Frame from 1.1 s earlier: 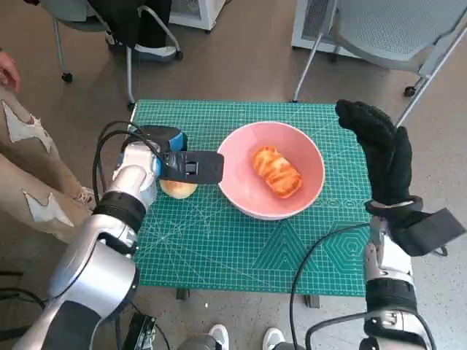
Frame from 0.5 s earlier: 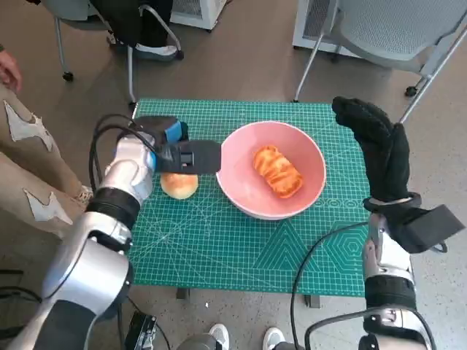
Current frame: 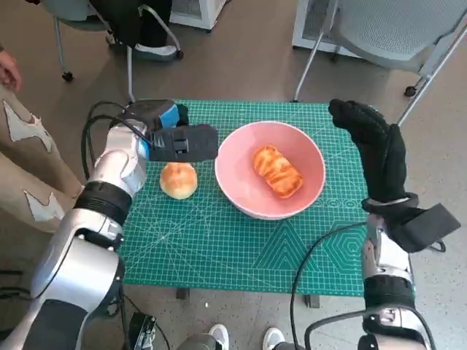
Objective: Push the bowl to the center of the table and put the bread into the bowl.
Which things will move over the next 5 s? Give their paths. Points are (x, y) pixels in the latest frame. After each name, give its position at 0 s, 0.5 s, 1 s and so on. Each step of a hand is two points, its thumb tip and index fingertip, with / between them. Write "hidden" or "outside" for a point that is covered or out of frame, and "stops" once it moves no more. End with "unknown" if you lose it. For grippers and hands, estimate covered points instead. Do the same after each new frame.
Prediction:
round bread bun: (179, 181) (179, 181) (180, 182) (180, 182) (181, 183) (182, 185) (182, 182) (180, 176) (170, 124) (185, 109) (221, 114)
left robot hand: (174, 157)/(185, 117) (172, 177)/(186, 132) (176, 183)/(188, 136) (181, 188)/(191, 140) (184, 194)/(193, 145) (184, 203)/(195, 153) (185, 195)/(196, 156) (182, 188)/(194, 156) (175, 139)/(190, 115) (190, 128)/(204, 96) (222, 134)/(240, 97)

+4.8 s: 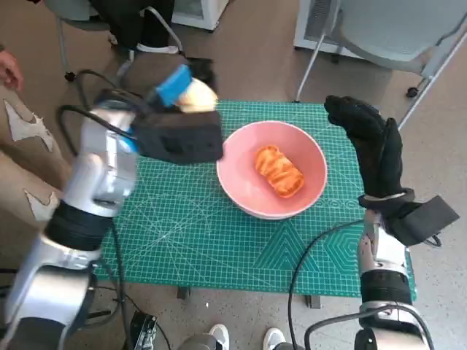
round bread bun: (194, 101) (251, 130) (277, 150) (271, 161) (254, 179) (252, 186) stops
left robot hand: (198, 121)/(213, 85) (249, 149)/(271, 115) (272, 167)/(302, 133) (269, 171)/(306, 127) (264, 166)/(301, 114) (258, 155)/(286, 89) (240, 142)/(257, 64) (209, 141)/(225, 61) (199, 153)/(213, 68) (204, 154)/(215, 69) (207, 155)/(215, 69)
right robot hand: (391, 120)/(328, 100) (391, 116)/(327, 97) (393, 117)/(329, 97) (396, 121)/(333, 100) (395, 122)/(331, 101) (395, 121)/(331, 99) (397, 117)/(329, 91) (394, 107)/(317, 78) (383, 102)/(302, 72) (376, 105)/(296, 74) (372, 106)/(292, 76)

